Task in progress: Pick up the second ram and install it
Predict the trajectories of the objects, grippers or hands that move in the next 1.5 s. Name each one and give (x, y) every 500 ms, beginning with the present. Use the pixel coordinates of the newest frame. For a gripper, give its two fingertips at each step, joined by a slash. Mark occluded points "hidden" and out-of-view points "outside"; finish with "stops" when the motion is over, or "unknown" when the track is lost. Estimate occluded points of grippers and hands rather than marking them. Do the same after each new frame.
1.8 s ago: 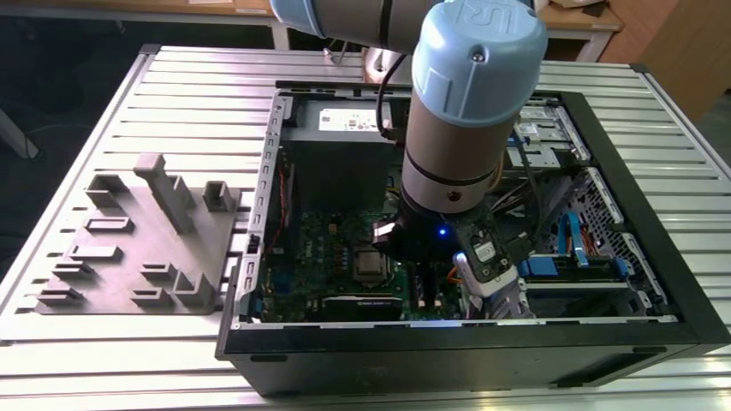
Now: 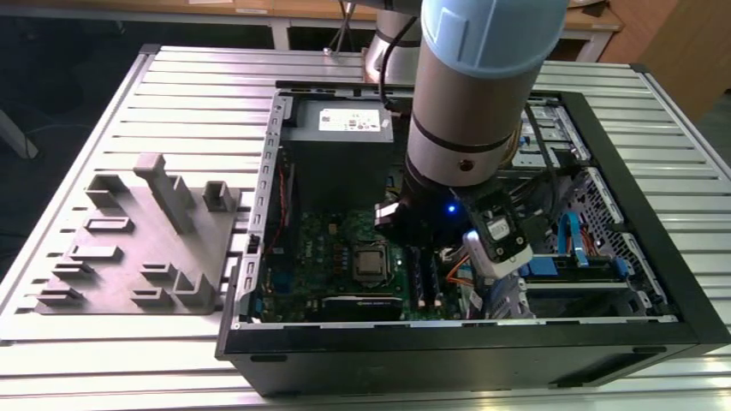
gripper: (426, 256)/(426, 256) (427, 255)/(427, 255) (426, 250)/(426, 250) (424, 239)/(424, 239)

